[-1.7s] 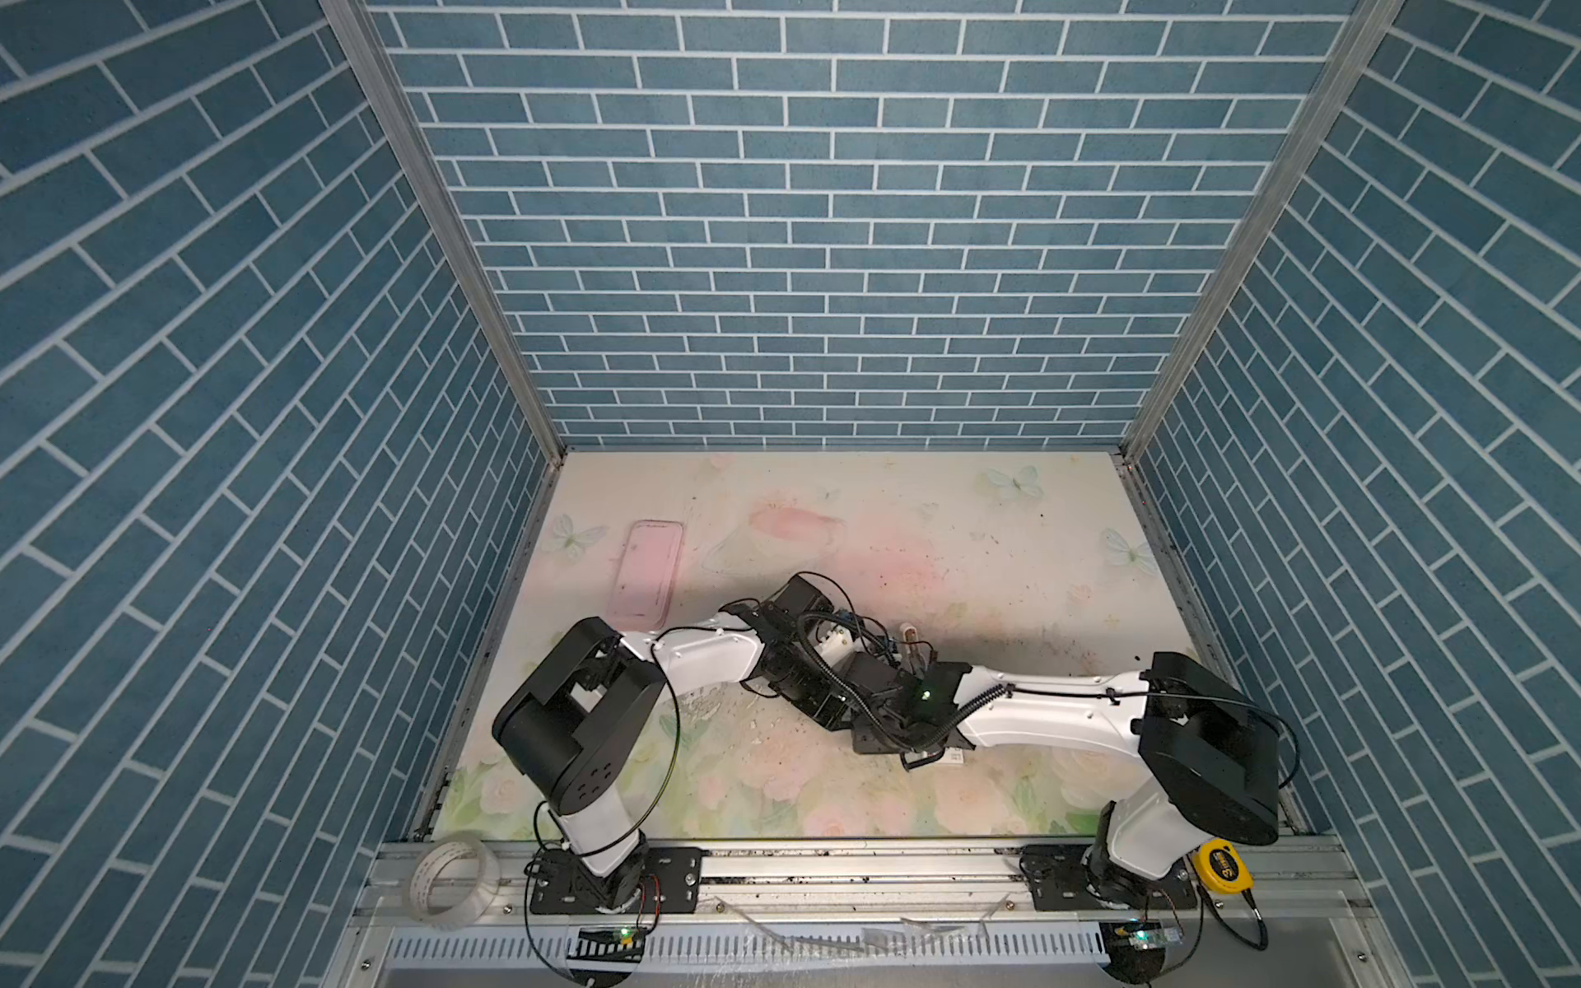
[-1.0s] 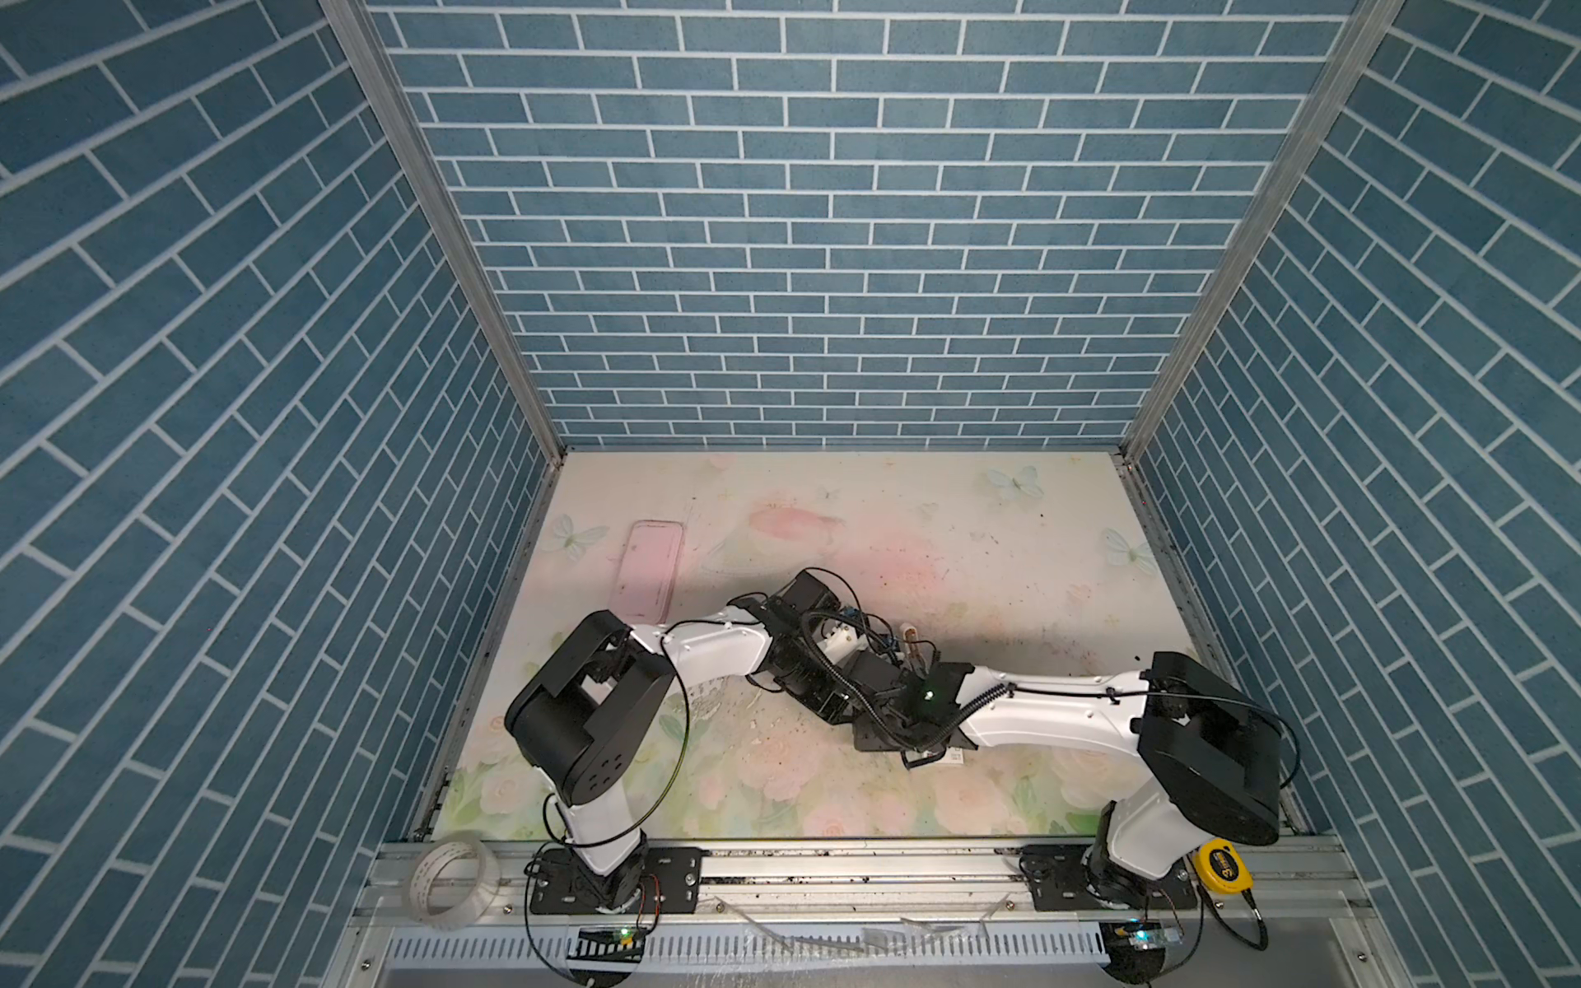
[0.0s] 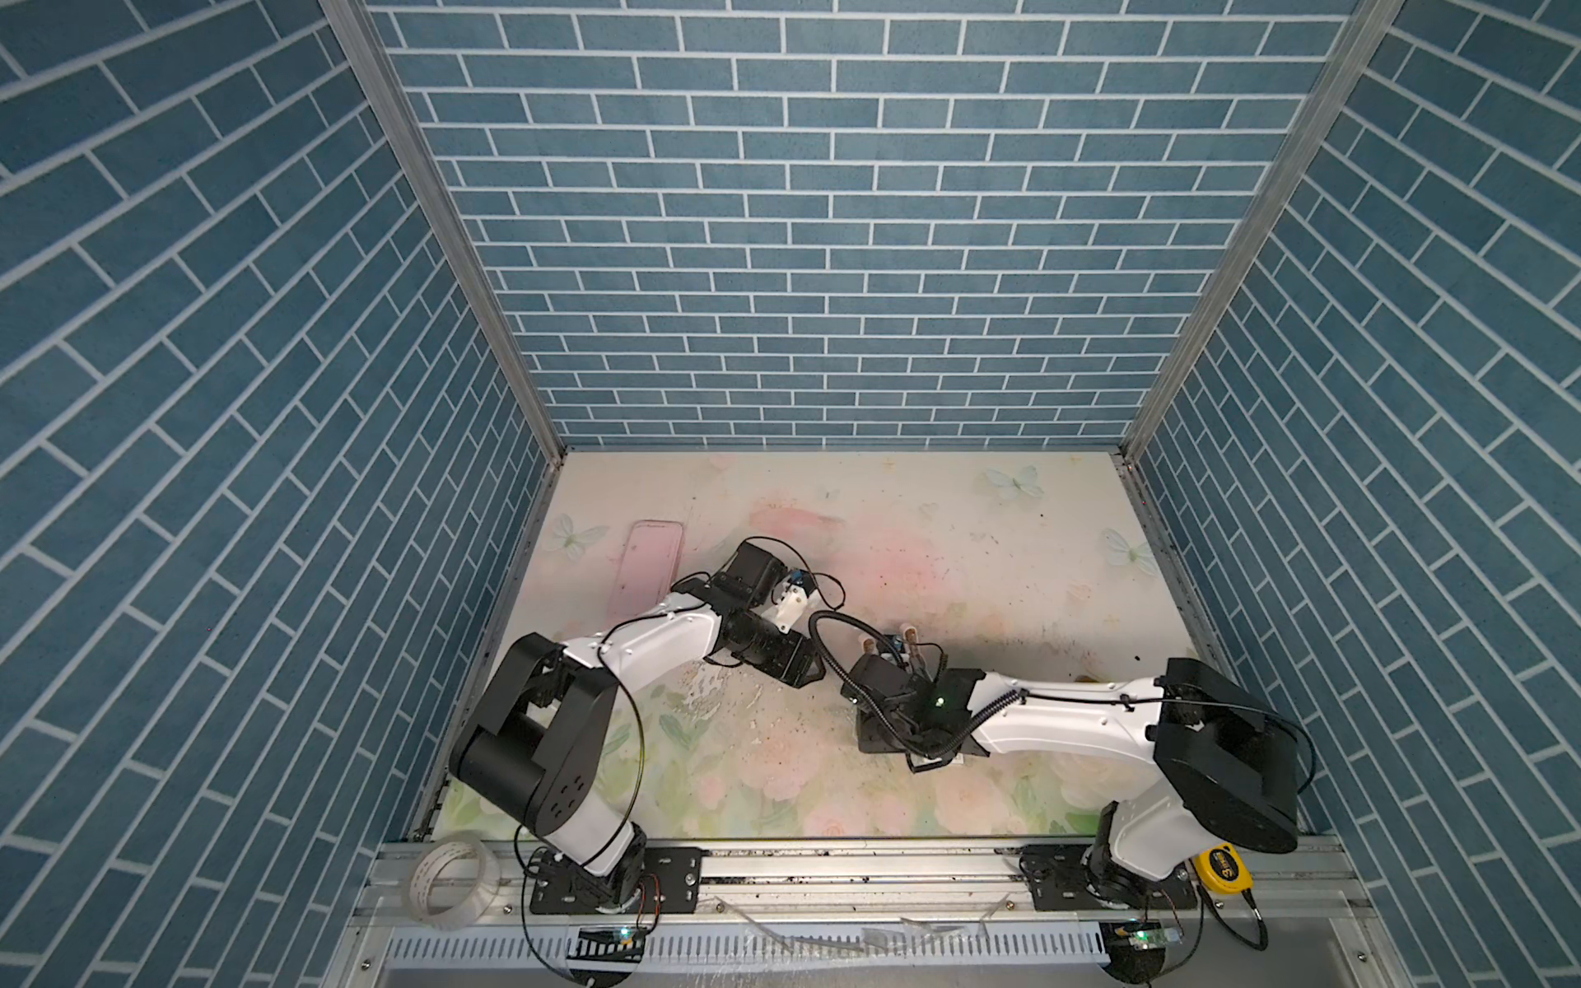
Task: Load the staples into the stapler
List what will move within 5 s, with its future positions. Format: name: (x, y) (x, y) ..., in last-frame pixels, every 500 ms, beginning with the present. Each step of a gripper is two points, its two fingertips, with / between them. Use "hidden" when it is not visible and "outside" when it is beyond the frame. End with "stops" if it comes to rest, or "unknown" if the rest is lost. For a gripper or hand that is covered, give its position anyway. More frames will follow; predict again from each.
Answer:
robot's left gripper: (788, 659)/(823, 675) (784, 652)/(818, 667) (784, 653)/(819, 668) (784, 653)/(819, 668) (783, 653)/(818, 668) (783, 653)/(817, 667) (781, 651)/(816, 665) (783, 646)/(816, 660) (792, 675)/(825, 686) (807, 688)/(838, 698) (797, 662)/(827, 675)

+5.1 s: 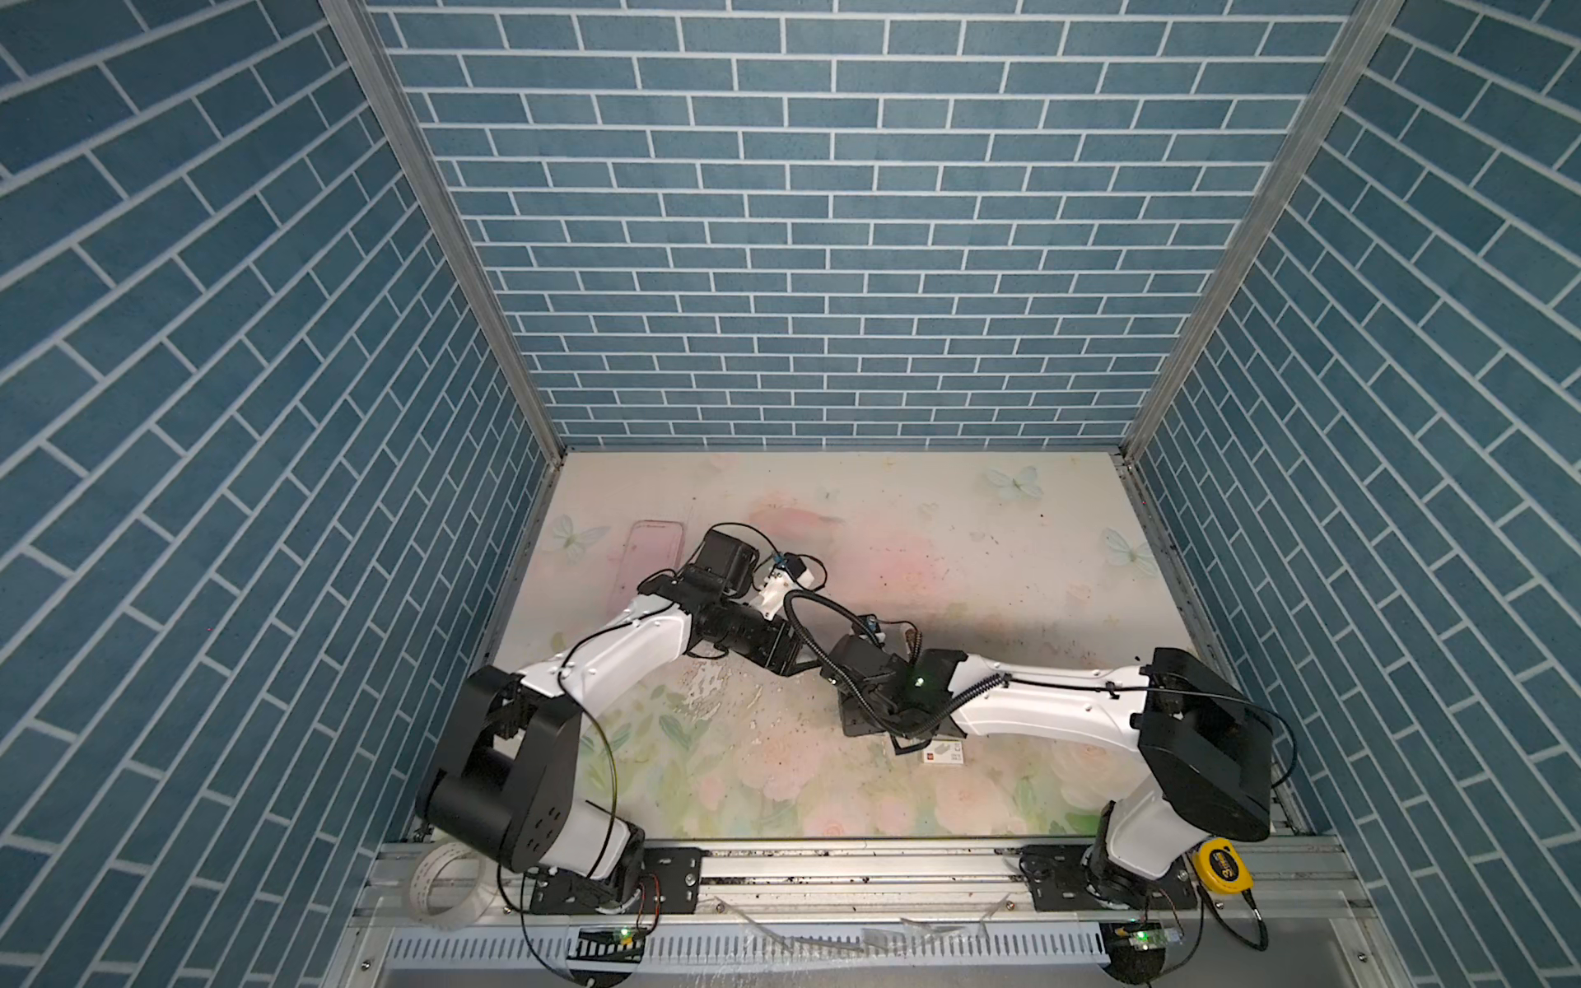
robot's left gripper: (792, 645)/(823, 660) (763, 596)/(795, 612) (762, 572)/(793, 595) stops
robot's right gripper: (855, 704)/(861, 703) (864, 684)/(870, 683) (880, 671)/(886, 670) (880, 662)/(886, 660) (878, 664)/(883, 662) (878, 665)/(883, 663) (880, 672)/(885, 670) stops

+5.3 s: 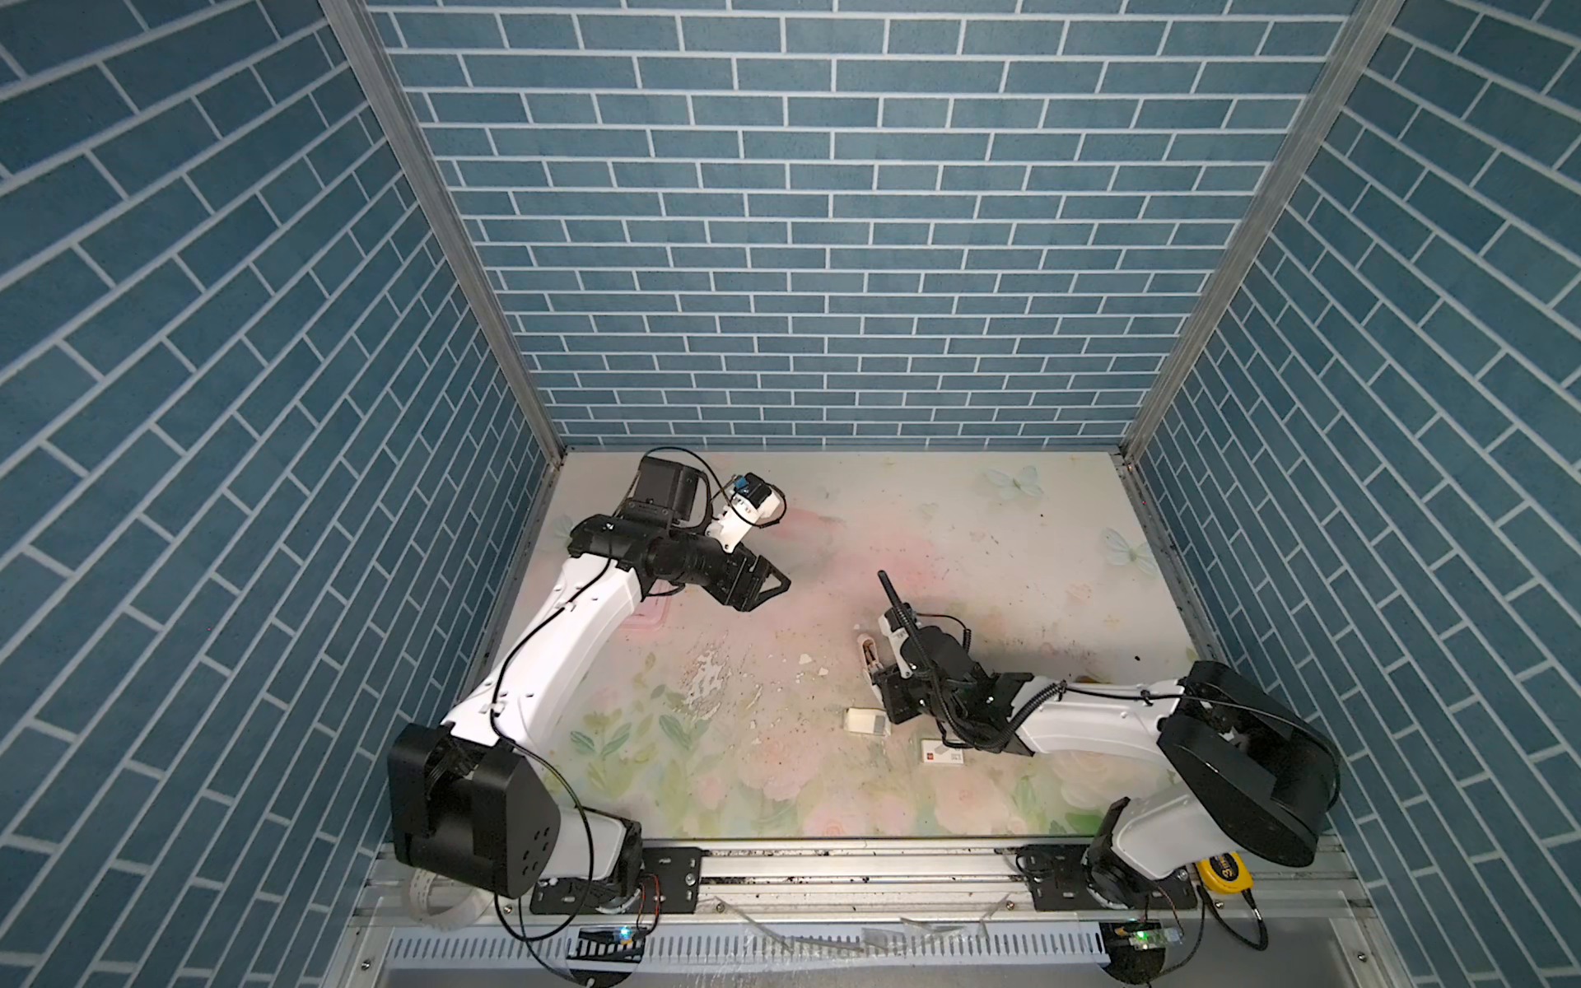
robot's right gripper: (876, 679)/(881, 677) (876, 679)/(881, 677) (876, 681)/(882, 678) (877, 682)/(882, 679) (879, 684)/(884, 682) (878, 684)/(884, 682) (877, 686)/(885, 683) (878, 694)/(890, 688) (873, 669)/(888, 662) (892, 680)/(902, 677) (862, 710)/(876, 709)

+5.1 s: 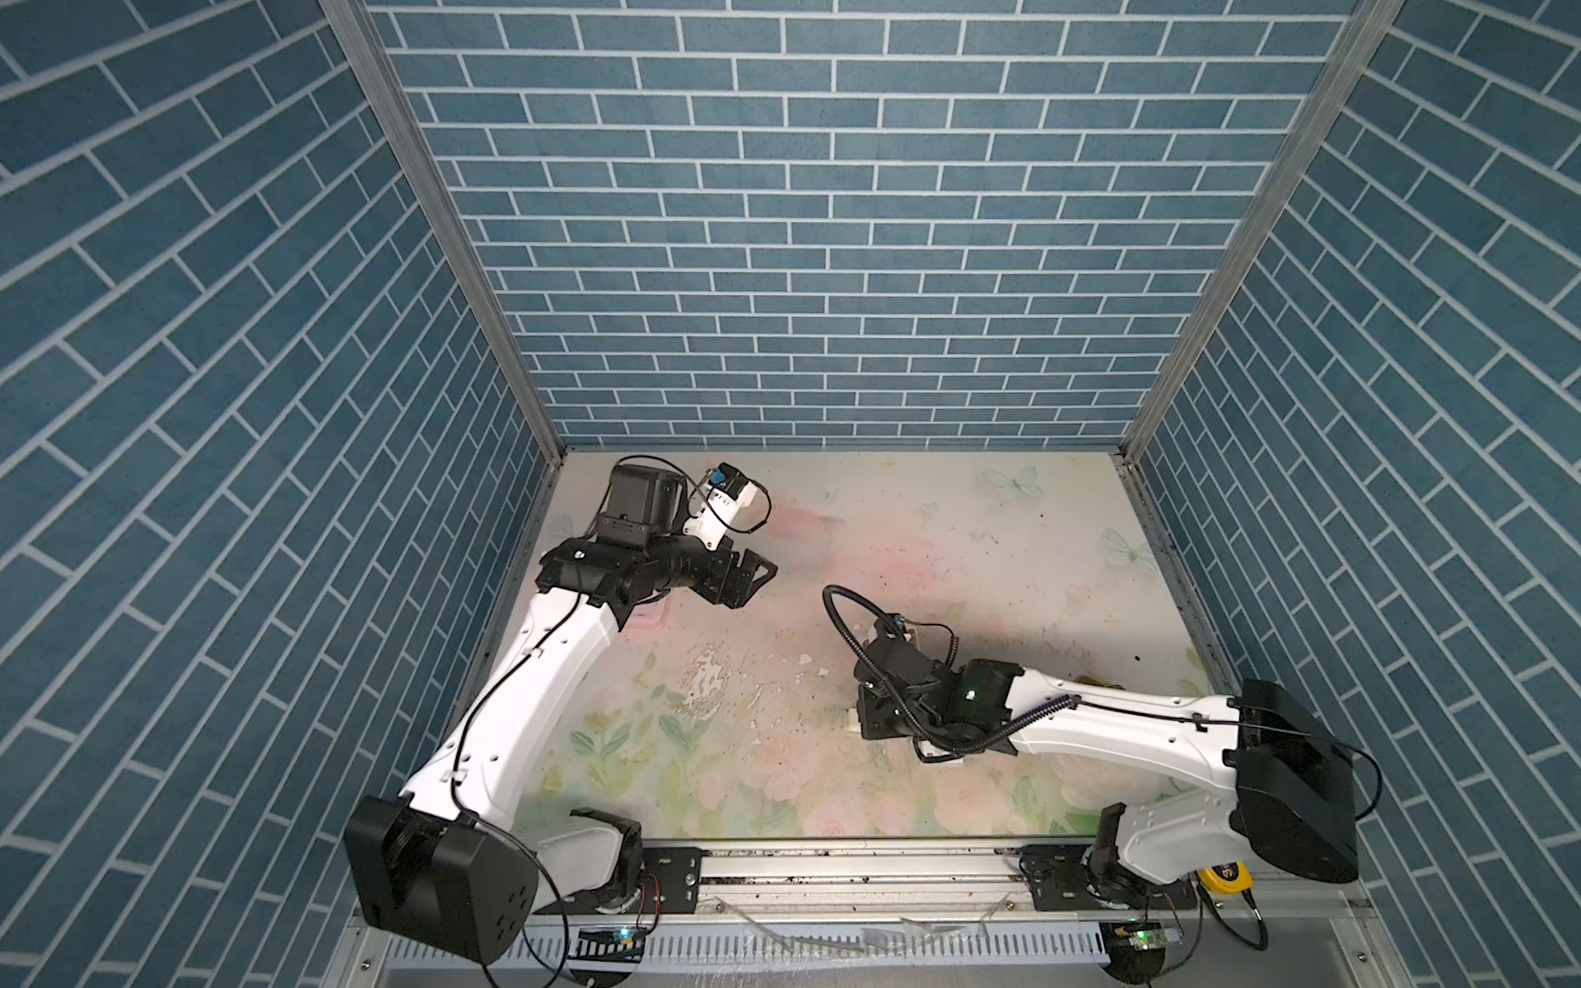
robot's right gripper: (858, 708)/(872, 706) (857, 711)/(870, 711) (864, 716)/(877, 716) (871, 723)/(886, 722) (873, 718)/(889, 717) (881, 723)/(899, 721) stops

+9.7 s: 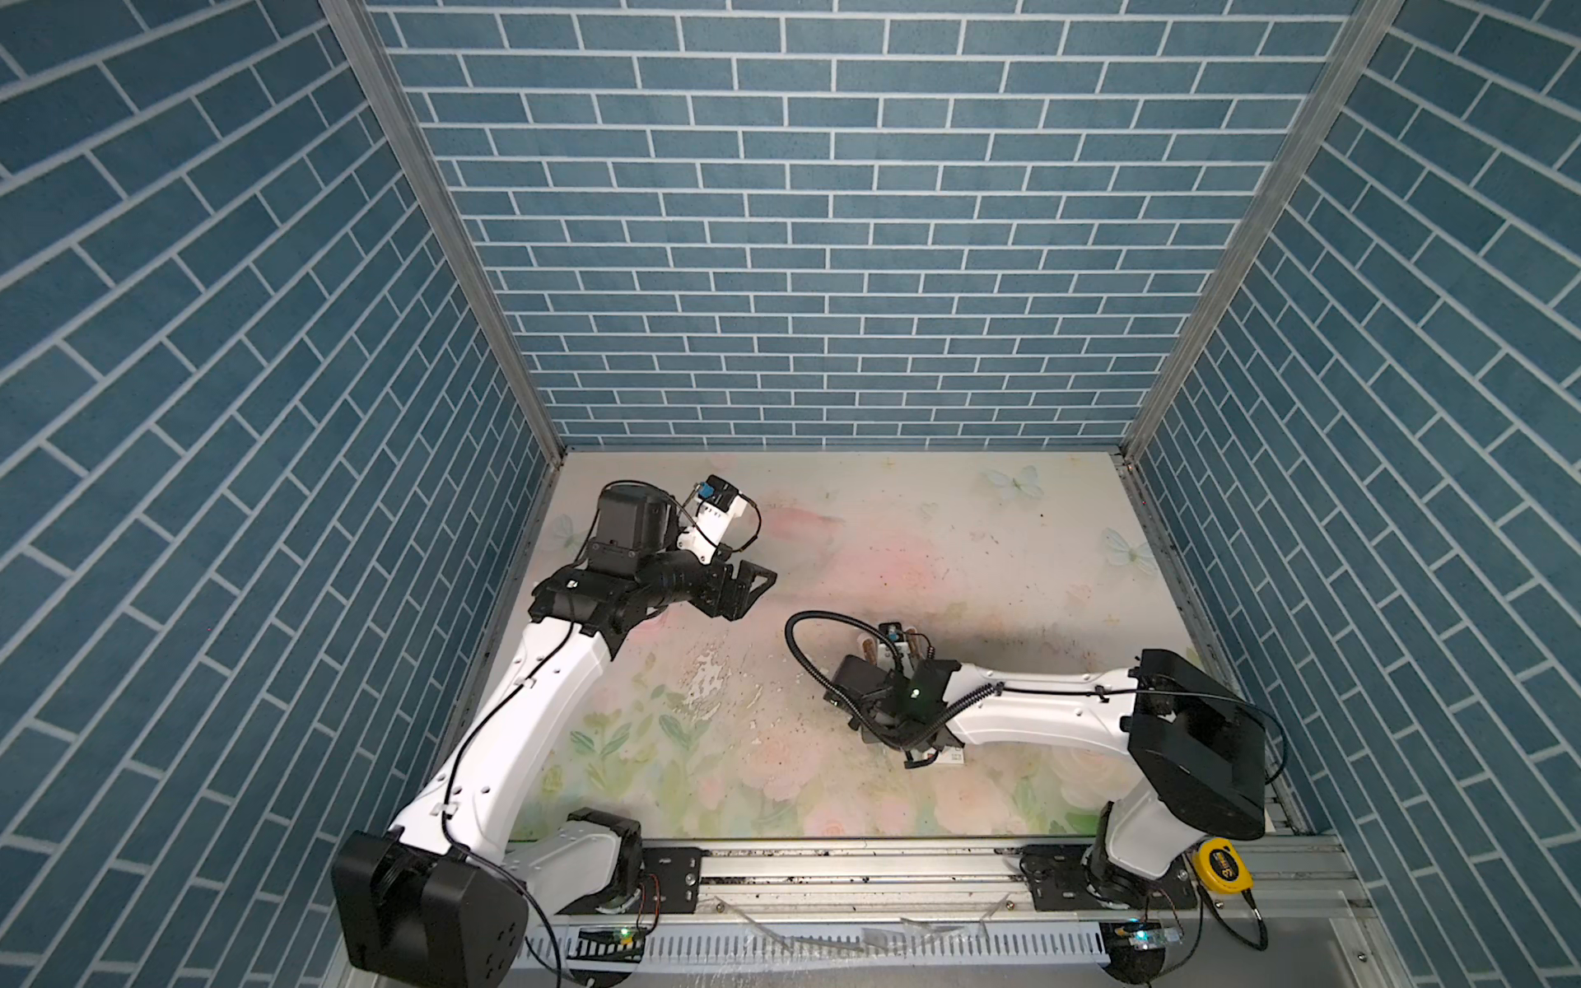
robot's right gripper: (887, 707)/(893, 707) (874, 697)/(880, 696) (865, 690)/(871, 689) (892, 665)/(898, 664) (918, 659)/(923, 657) stops

